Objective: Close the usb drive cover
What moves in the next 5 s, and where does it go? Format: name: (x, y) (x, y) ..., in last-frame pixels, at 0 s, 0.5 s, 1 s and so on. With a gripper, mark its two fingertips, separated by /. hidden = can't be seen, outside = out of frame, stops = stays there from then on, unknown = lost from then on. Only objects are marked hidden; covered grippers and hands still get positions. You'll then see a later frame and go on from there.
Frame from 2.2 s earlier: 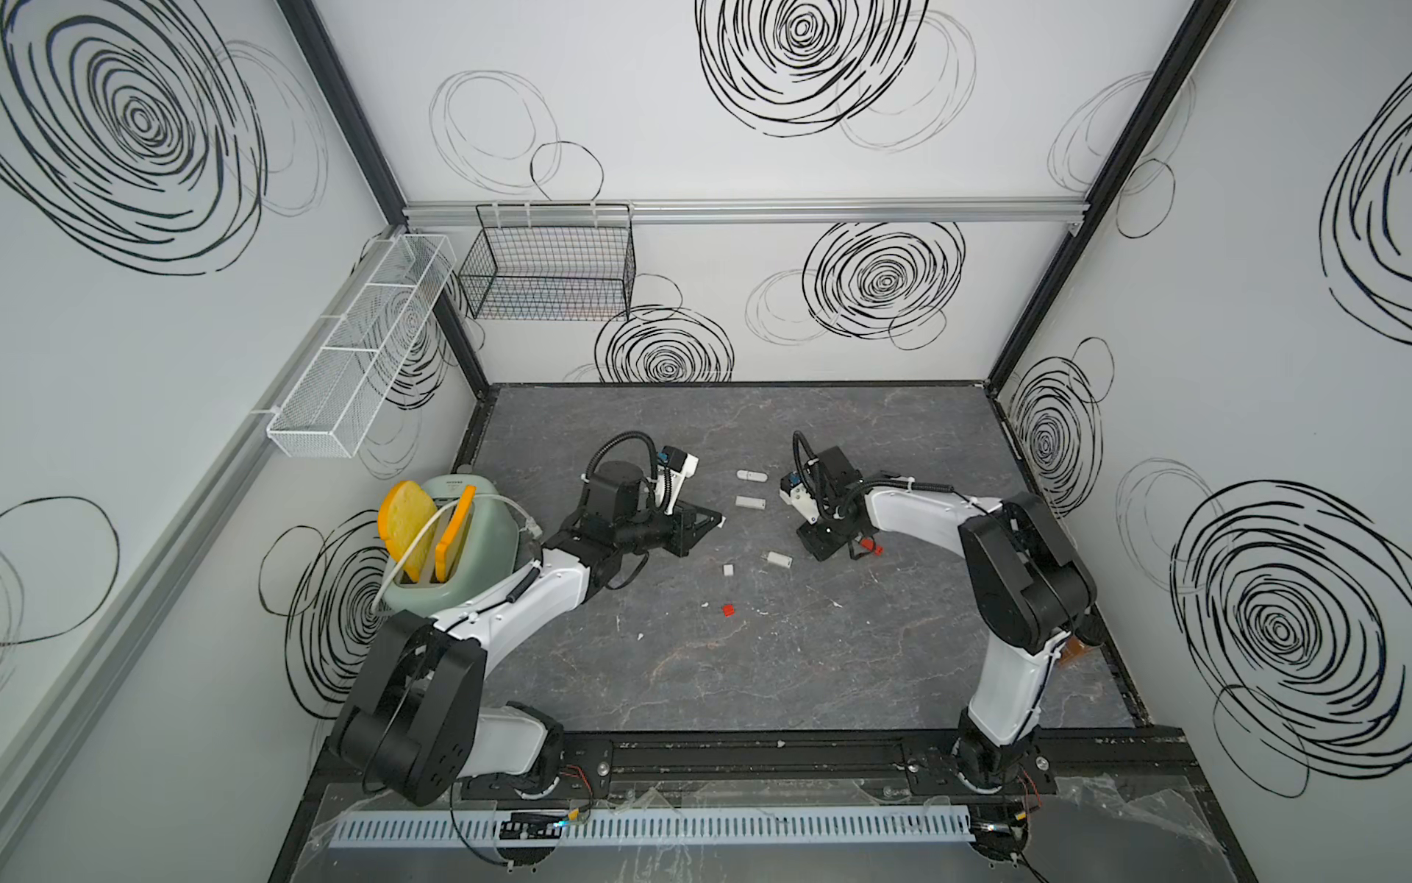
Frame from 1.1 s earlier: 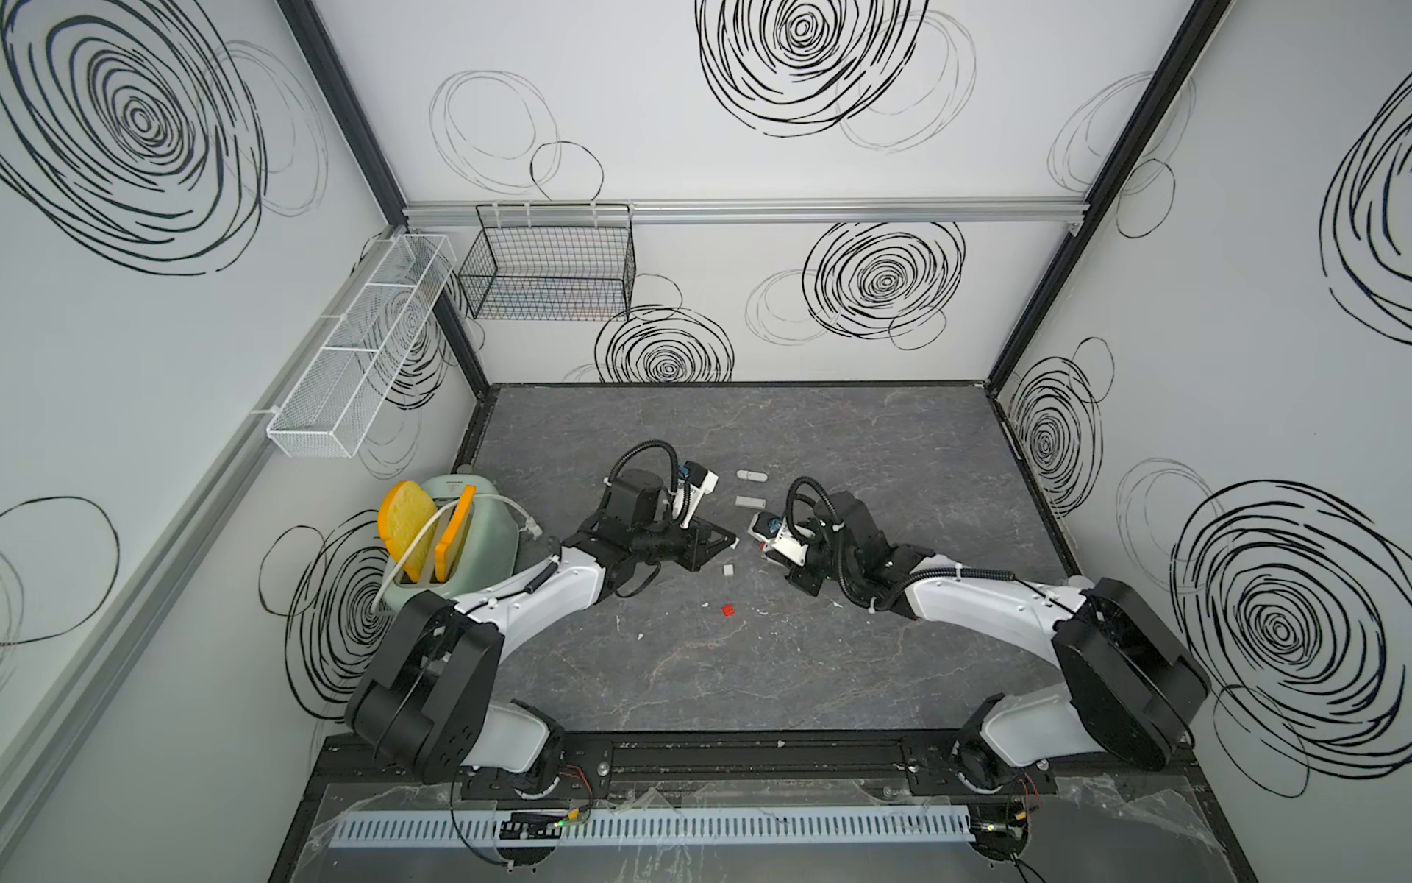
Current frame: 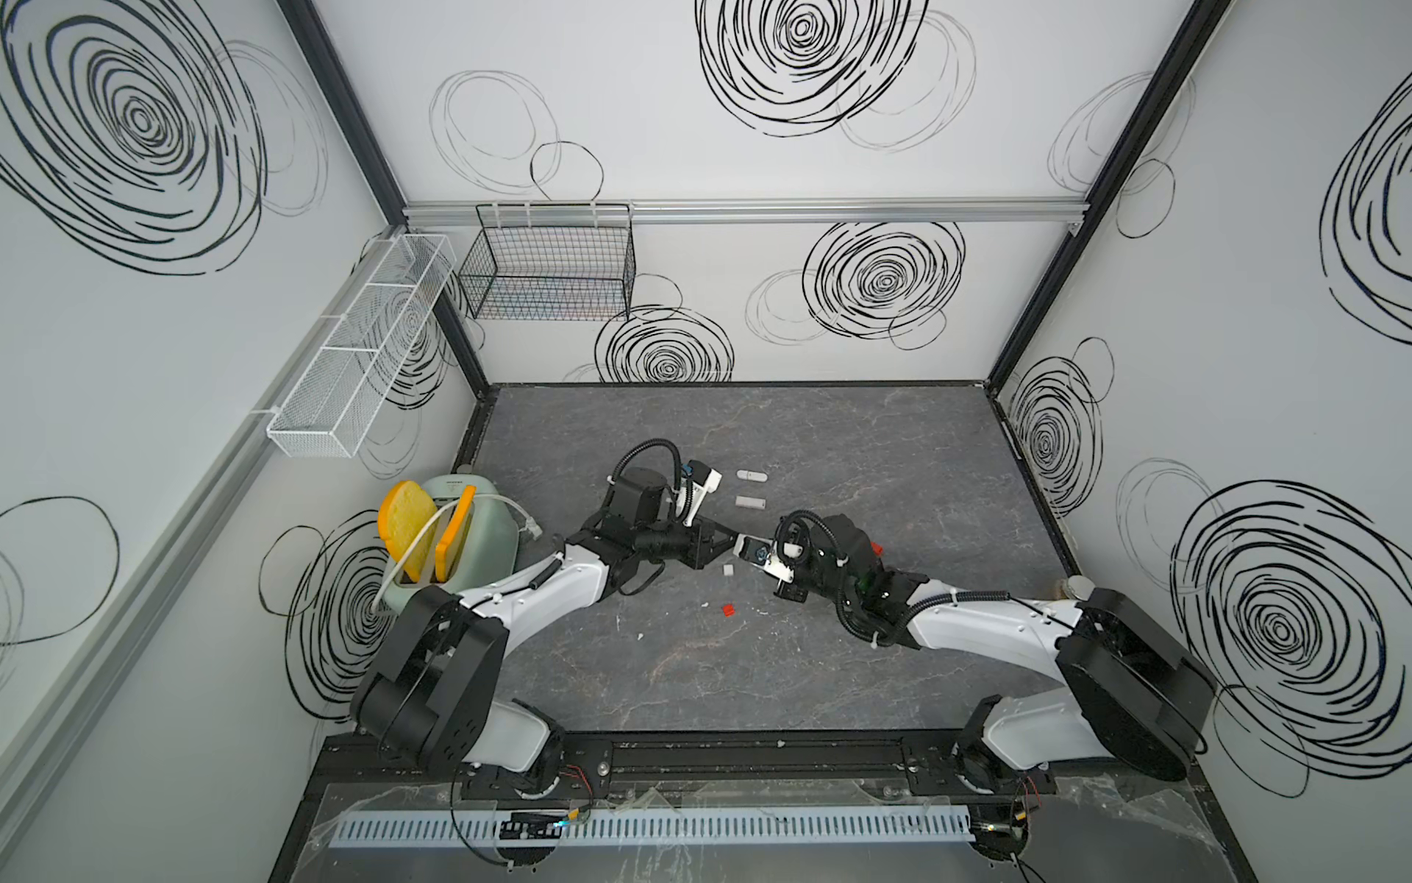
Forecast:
white and lilac USB drive: hidden hidden hidden hidden hidden (737, 506) (743, 512) (750, 521) (748, 530) stops
left gripper: (737, 541)/(739, 534) (737, 536)/(739, 530) (735, 536)/(737, 530) (737, 528)/(739, 521) (741, 530)/(743, 523) (727, 506)/(729, 500) (730, 508)/(733, 501) (739, 517)/(741, 510) (739, 523)/(741, 517) stops
right gripper: (755, 556)/(755, 550) (752, 550)/(755, 543) (748, 550)/(750, 543) (748, 541)/(750, 534) (750, 539)/(754, 528) (804, 522)/(842, 481) (827, 536)/(875, 492) (841, 558)/(891, 519) stops

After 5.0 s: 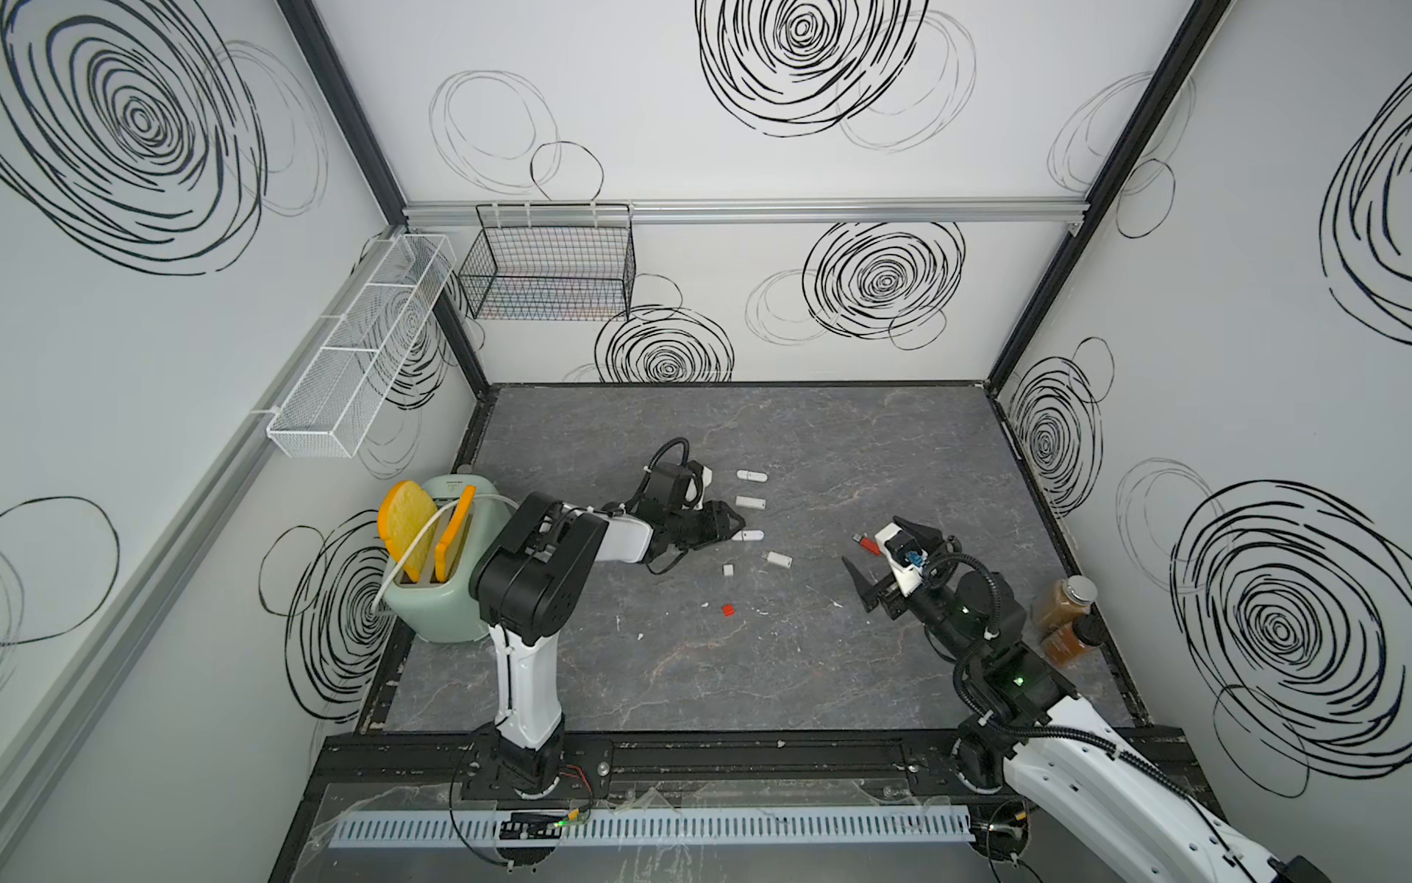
left gripper: (737, 534)/(741, 519) (728, 530)/(735, 510) (704, 534)/(717, 499) (671, 549)/(689, 506) (663, 556)/(683, 509) stops
right gripper: (841, 558)/(891, 519) (841, 558)/(891, 519) (838, 561)/(889, 521) (814, 570)/(855, 529) (770, 581)/(798, 544) (740, 585)/(755, 551) (734, 583)/(740, 558) (728, 579)/(731, 563) (724, 576)/(726, 567) (728, 575)/(730, 566) (740, 570)/(740, 561)

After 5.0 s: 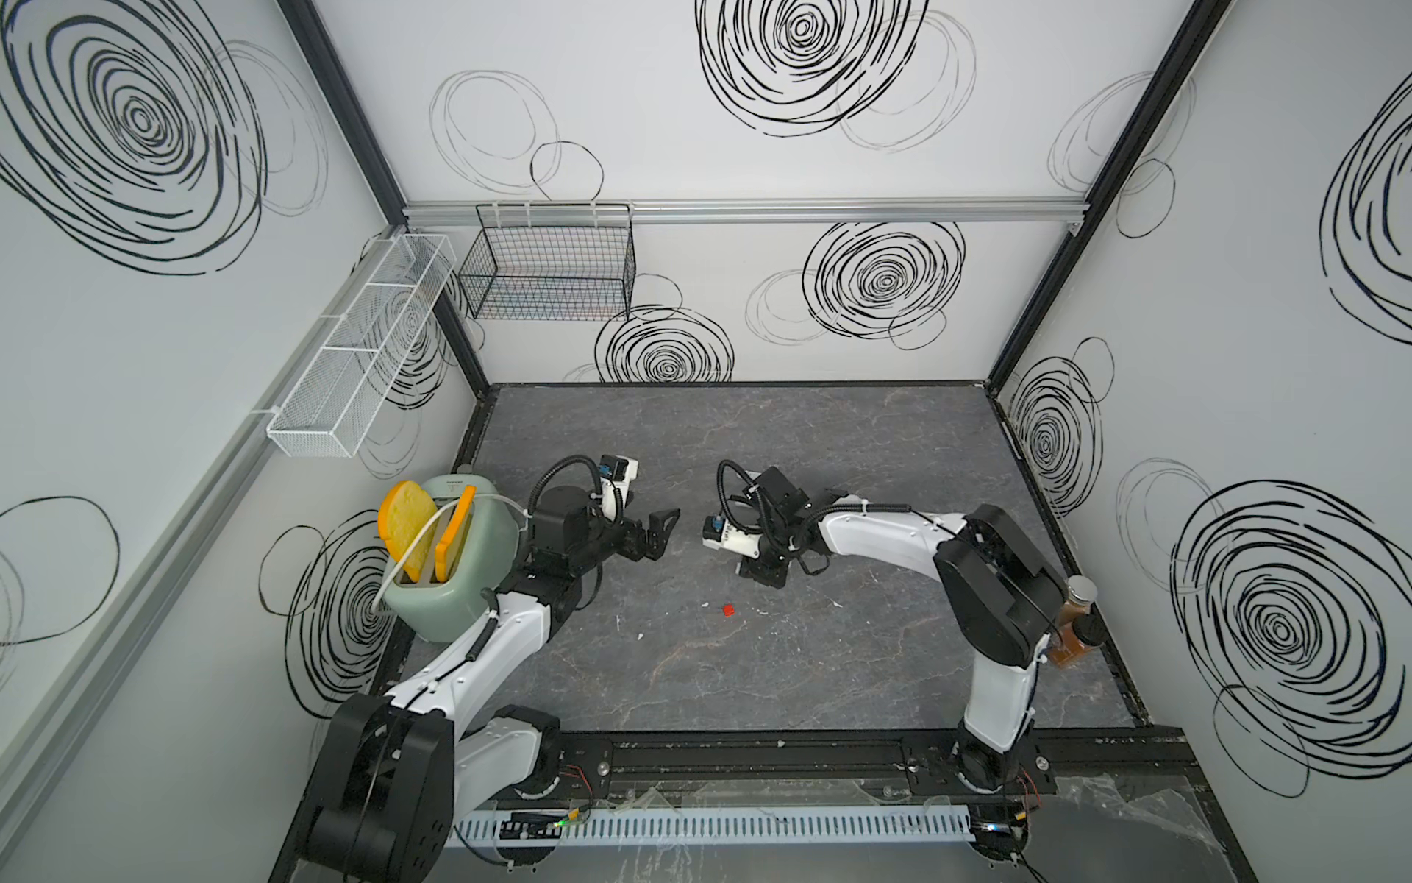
left gripper: (660, 556)/(682, 510) (686, 562)/(709, 524) (707, 561)/(731, 527) (715, 546)/(727, 529) (720, 538)/(725, 530) stops
right gripper: (739, 572)/(739, 563) (742, 553)/(742, 544) (737, 542)/(739, 535) (732, 541)/(735, 534) (730, 542)/(733, 533) (740, 545)/(749, 529) (761, 551)/(778, 526) (766, 556)/(780, 534) (768, 565)/(776, 548) stops

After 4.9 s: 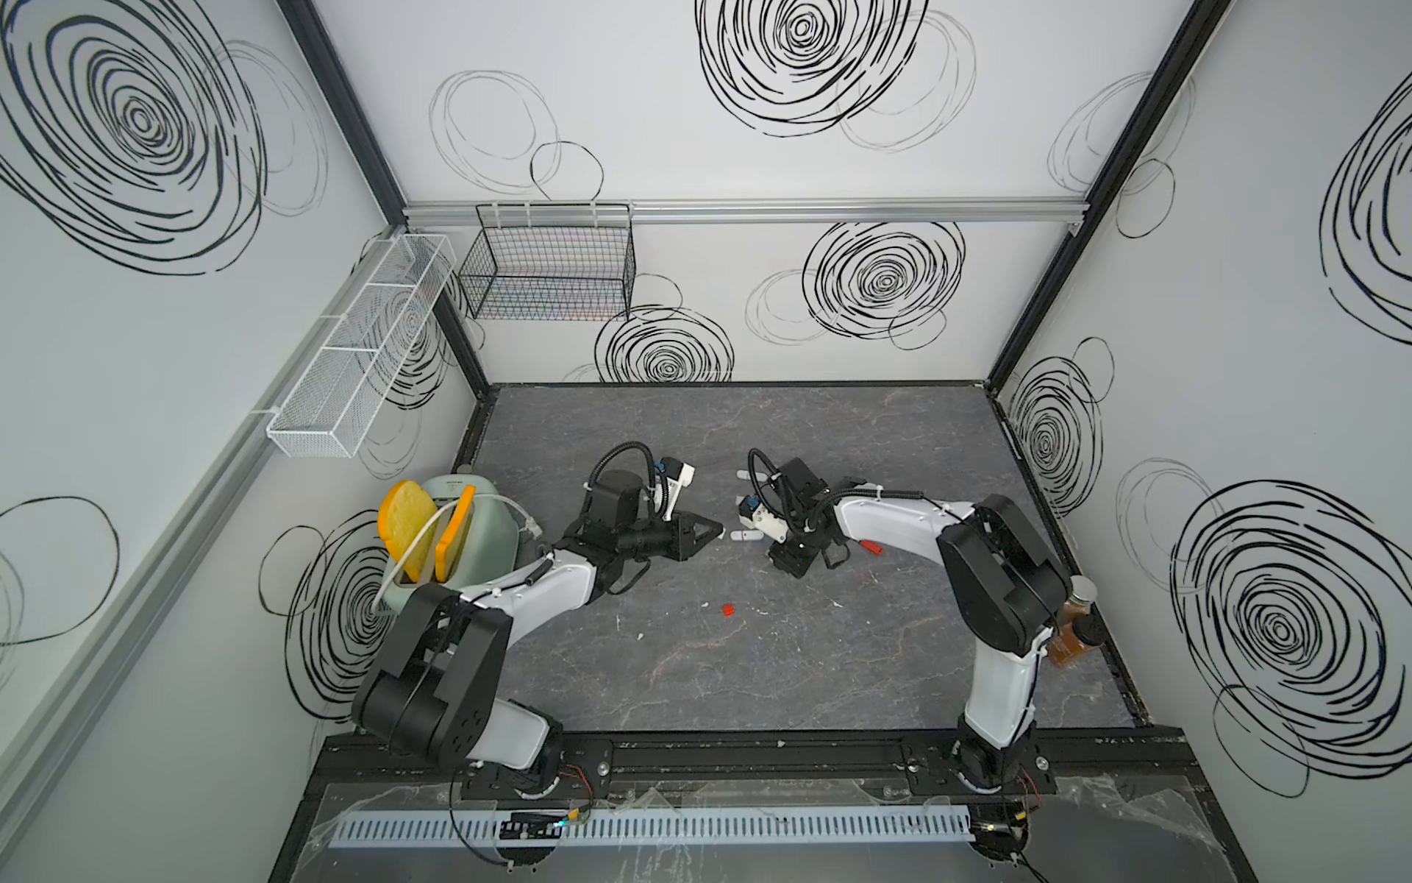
white USB drive: hidden (783, 552) hidden hidden hidden hidden hidden hidden (752, 547) (746, 552) (746, 557)
left gripper: (721, 530)/(724, 523) (728, 534)/(730, 528) (746, 543)/(748, 536) (749, 546)/(751, 539) (752, 549)/(754, 542) (751, 548)/(753, 541) (746, 543)/(748, 537) (744, 539)/(746, 532) (741, 541)/(744, 534) (735, 546)/(737, 539) (737, 552)/(739, 546)
right gripper: (772, 563)/(774, 554) (783, 558)/(785, 550) (783, 563)/(785, 554) (778, 564)/(780, 555) (773, 565)/(775, 556) (768, 561)/(770, 552) (762, 554)/(764, 548) (757, 550)/(759, 543) (773, 550)/(790, 518) (814, 549)/(852, 506) (826, 565)/(871, 520)

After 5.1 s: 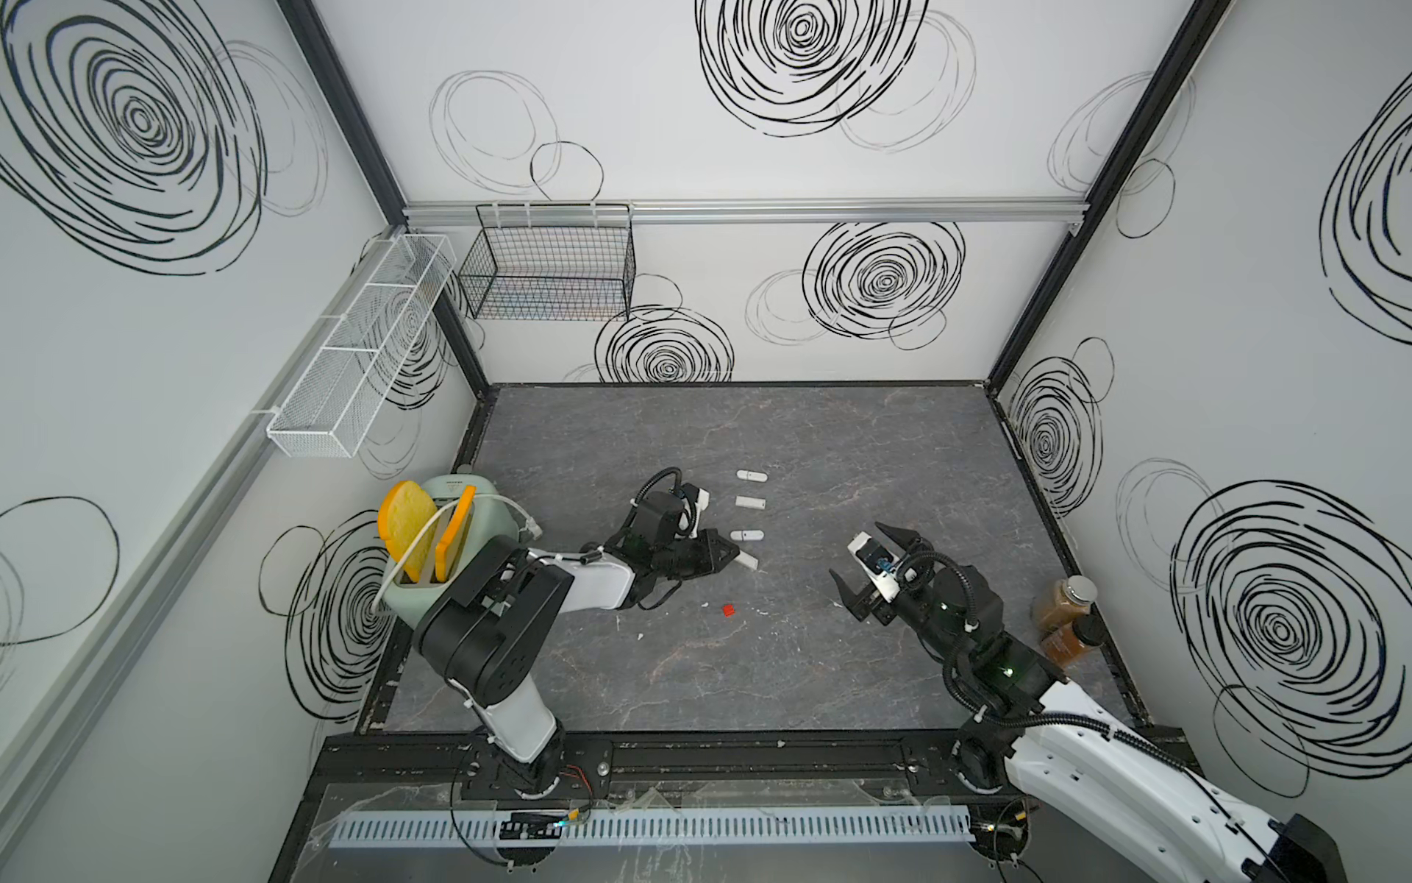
left gripper: (737, 554)/(739, 547) (735, 560)/(740, 553) (735, 567)/(741, 556) (725, 567)/(737, 545) (704, 551)/(724, 515) (671, 548)/(691, 504) (656, 547)/(675, 500) stops
right gripper: (830, 570)/(876, 523) (830, 570)/(876, 523) (832, 570)/(878, 523) (831, 571)/(876, 524) (820, 580)/(862, 532) (784, 610)/(814, 567) (749, 629)/(766, 590) (729, 630)/(738, 598) (724, 626)/(730, 603) stops

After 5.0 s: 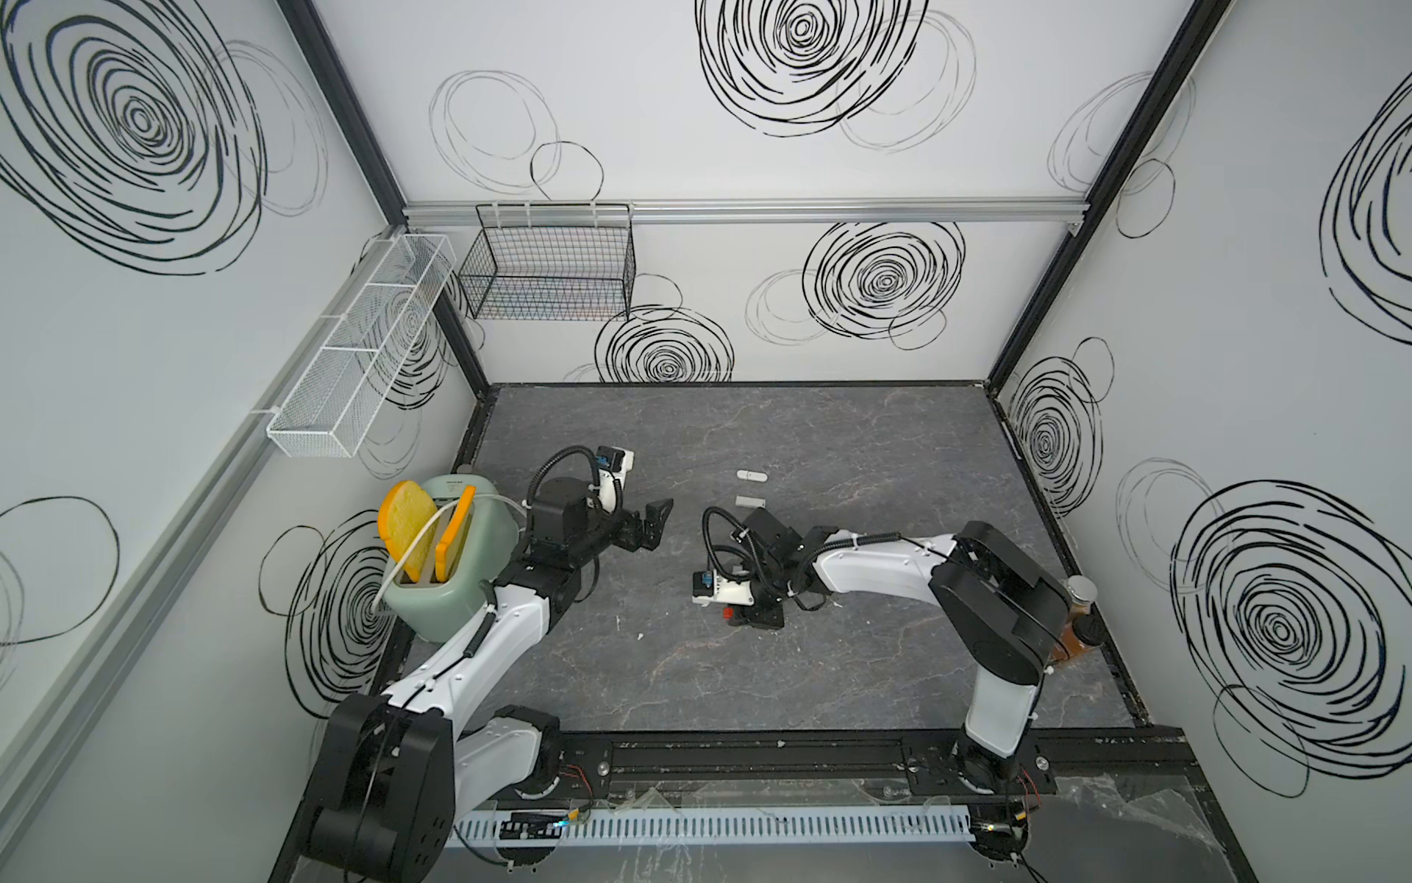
red USB cap: (730, 611) (732, 607) (734, 600) (737, 594) (755, 559) (756, 543) (752, 543) hidden hidden hidden hidden
left gripper: (655, 547)/(673, 499) (656, 547)/(675, 499) (657, 547)/(677, 500) (657, 547)/(680, 501) (689, 558)/(714, 522) (722, 562)/(745, 535) (737, 553)/(751, 537) (747, 545)/(752, 539) stops
right gripper: (730, 620)/(733, 609) (732, 615)/(734, 604) (736, 608)/(737, 597) (739, 600)/(739, 589) (759, 566)/(759, 557) (760, 550)/(761, 541) (756, 550)/(758, 541) (755, 550)/(757, 540) (758, 556)/(766, 535) (786, 546)/(802, 515) (814, 528)/(832, 499)

